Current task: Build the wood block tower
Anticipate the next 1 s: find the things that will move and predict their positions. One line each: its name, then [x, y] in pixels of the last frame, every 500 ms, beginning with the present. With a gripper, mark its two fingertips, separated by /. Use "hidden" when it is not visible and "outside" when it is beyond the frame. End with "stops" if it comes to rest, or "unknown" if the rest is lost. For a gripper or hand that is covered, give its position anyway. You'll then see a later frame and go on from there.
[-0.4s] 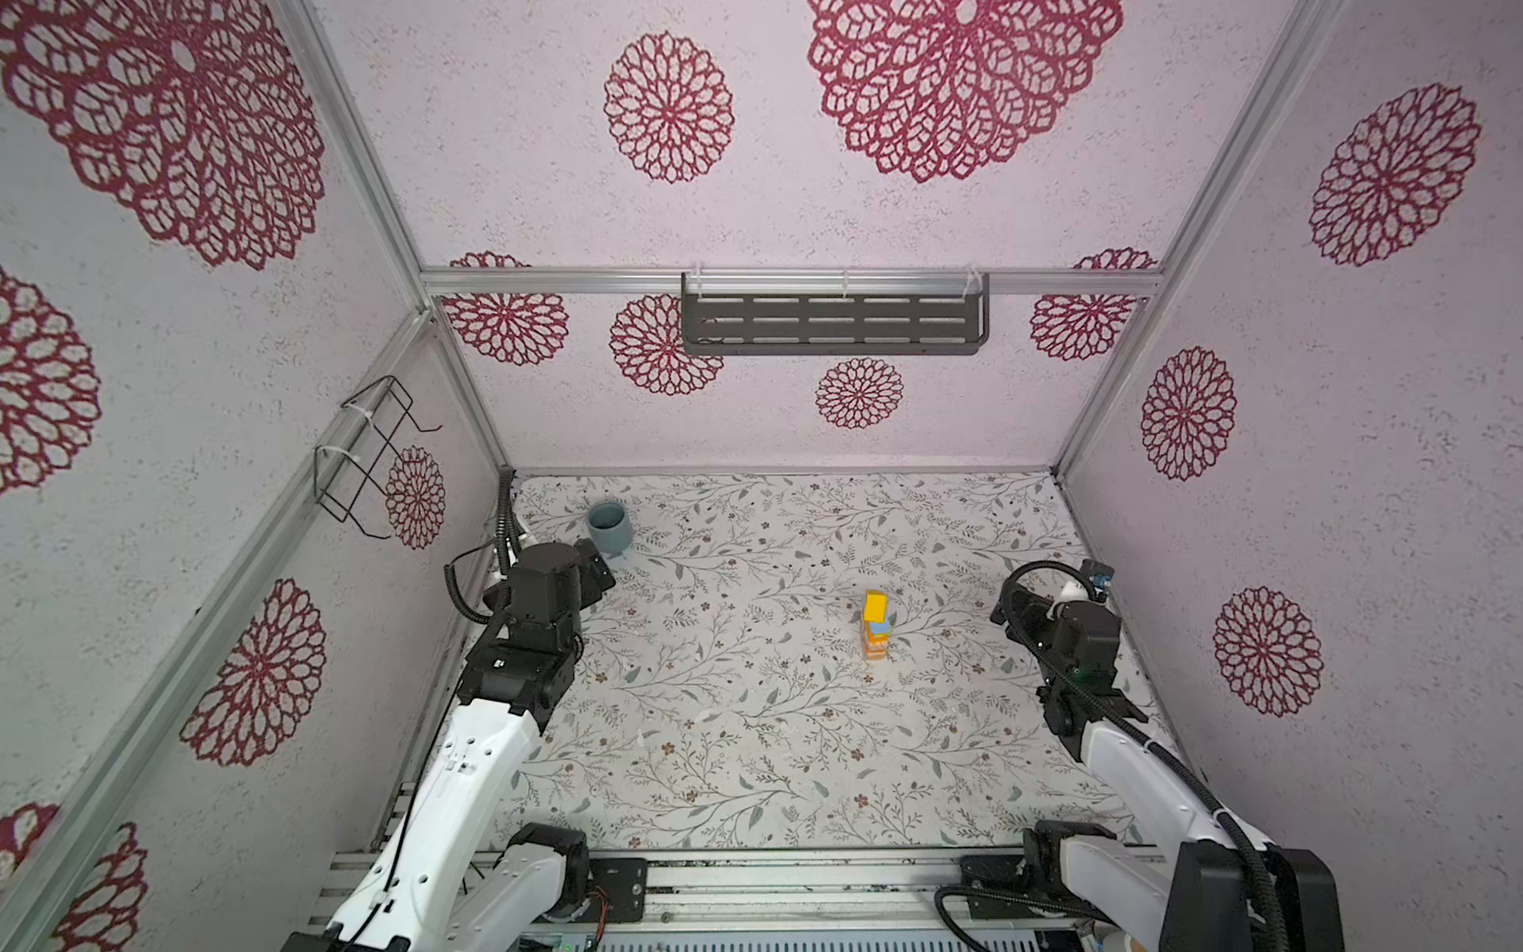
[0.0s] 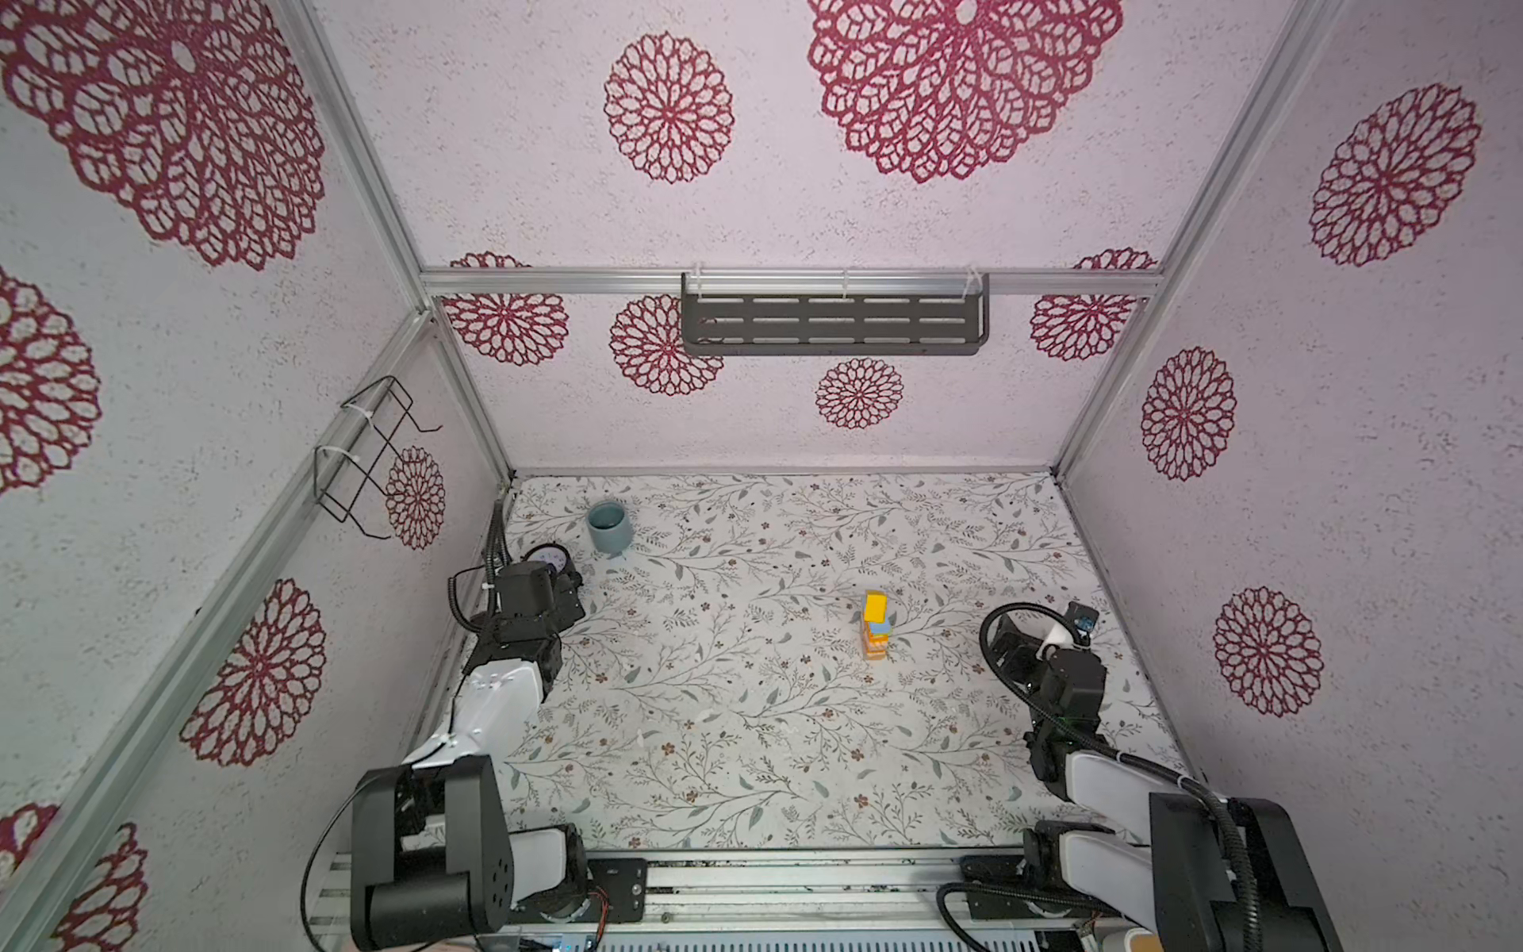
robot's right gripper: [1004, 617]/[1062, 638] [1006, 618]/[1068, 634] [984, 590]/[1044, 597]

